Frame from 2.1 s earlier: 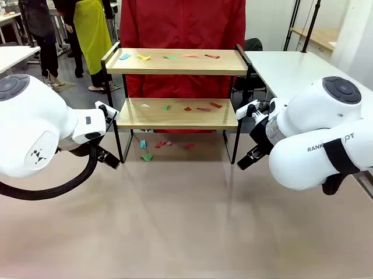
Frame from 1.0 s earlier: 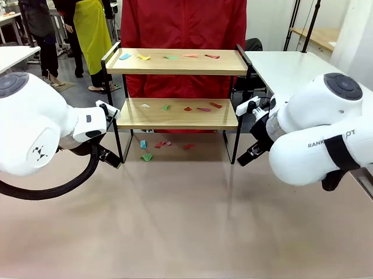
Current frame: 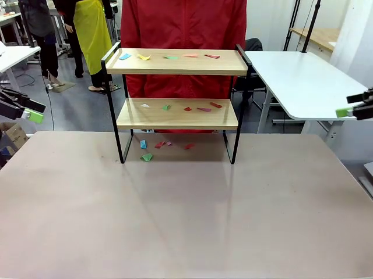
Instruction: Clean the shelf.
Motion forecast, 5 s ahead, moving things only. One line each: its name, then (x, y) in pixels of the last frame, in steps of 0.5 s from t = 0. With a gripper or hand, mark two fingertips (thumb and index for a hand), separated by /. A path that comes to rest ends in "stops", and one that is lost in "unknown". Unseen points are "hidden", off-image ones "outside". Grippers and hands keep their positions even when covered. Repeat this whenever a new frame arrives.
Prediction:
turquoise microfiber duster: hidden hidden hidden hidden hidden hidden hidden hidden (126, 84) (103, 75) (100, 78)
robot's left gripper: (43, 120)/(46, 109) (51, 124)/(54, 111) (46, 125)/(50, 113) (46, 128)/(55, 115) (43, 125)/(55, 110) (41, 125)/(54, 110) (37, 120)/(50, 104) stops
robot's right gripper: (347, 102)/(337, 113) (349, 106)/(342, 118) (352, 104)/(344, 115) (343, 101)/(337, 111) (335, 96)/(330, 105) (339, 96)/(334, 105) stops

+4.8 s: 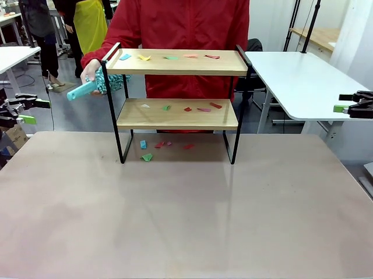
turquoise microfiber duster: (102, 81) (99, 76) (97, 76) (95, 75) (93, 74) (91, 72) stops
hand on the left: (92, 80)/(85, 85) (91, 75)/(84, 81) (89, 74)/(82, 80) (87, 74)/(80, 80) (86, 73)/(79, 80) (83, 73)/(76, 80) stops
robot's left gripper: (37, 121)/(51, 105) (37, 121)/(51, 105) (37, 121)/(51, 105) (22, 92)/(34, 81) (19, 57)/(21, 52) (57, 72)/(35, 67) (73, 83)/(49, 79) (77, 80)/(52, 76) (83, 85)/(55, 80) (81, 92)/(59, 88) (75, 91)/(69, 90)

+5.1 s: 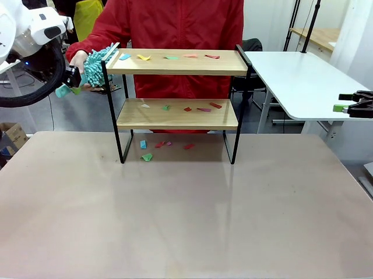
turquoise microfiber duster: (91, 70) (90, 70) (89, 71) (89, 72) (89, 73) (54, 64) (29, 90) (24, 120) (28, 149) stops
robot's left gripper: (79, 91)/(65, 89) (74, 90)/(70, 90) (71, 90)/(67, 90) (72, 92)/(68, 91) (71, 91)/(67, 91) (25, 76)/(21, 75) outside outside outside stops

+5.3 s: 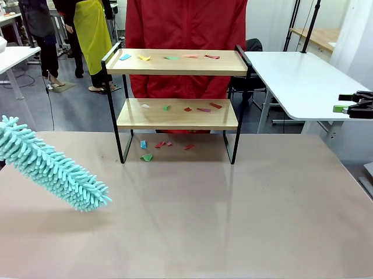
turquoise microfiber duster: (30, 149) (30, 149) (30, 149) (47, 156) (95, 171) (141, 171) (152, 184) (149, 187) (166, 178) (183, 169) (188, 162)
robot's left gripper: outside outside outside outside (9, 146)/(14, 142) (54, 172)/(56, 167) (80, 191)/(80, 187) (83, 195)/(83, 191) (106, 190)/(105, 186) (143, 189)/(139, 186) (165, 191)/(161, 189)

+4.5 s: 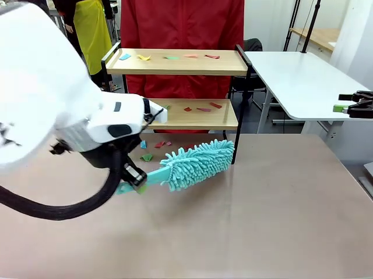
turquoise microfiber duster: (183, 169) (188, 162) (197, 155) (205, 151) (207, 151) (208, 153) (210, 155) (198, 154) (186, 153) (169, 153) (146, 153)
robot's left gripper: (143, 189)/(139, 186) (165, 191)/(161, 189) (180, 185)/(176, 184) (194, 175)/(190, 175) (206, 172)/(202, 172) (212, 183)/(208, 182) (220, 187)/(215, 186) (217, 188)/(212, 188) (202, 185)/(198, 185) (175, 183)/(171, 183) (141, 181)/(137, 181)

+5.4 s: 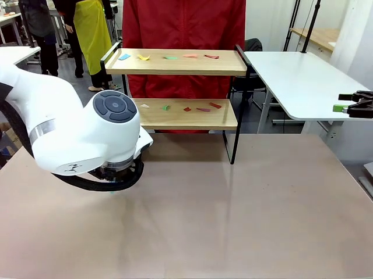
turquoise microfiber duster: (126, 153) (130, 151) (134, 149) (140, 147) (157, 148) (156, 147) (145, 152) (138, 162) (90, 156) (38, 148) (24, 146)
robot's left gripper: (119, 183)/(114, 182) (121, 183)/(117, 182) (123, 180)/(119, 179) (129, 168)/(125, 167) (135, 169)/(132, 168) (123, 157)/(121, 155) (100, 164)/(100, 162) (87, 172)/(88, 169) (19, 138)/(21, 134) outside outside

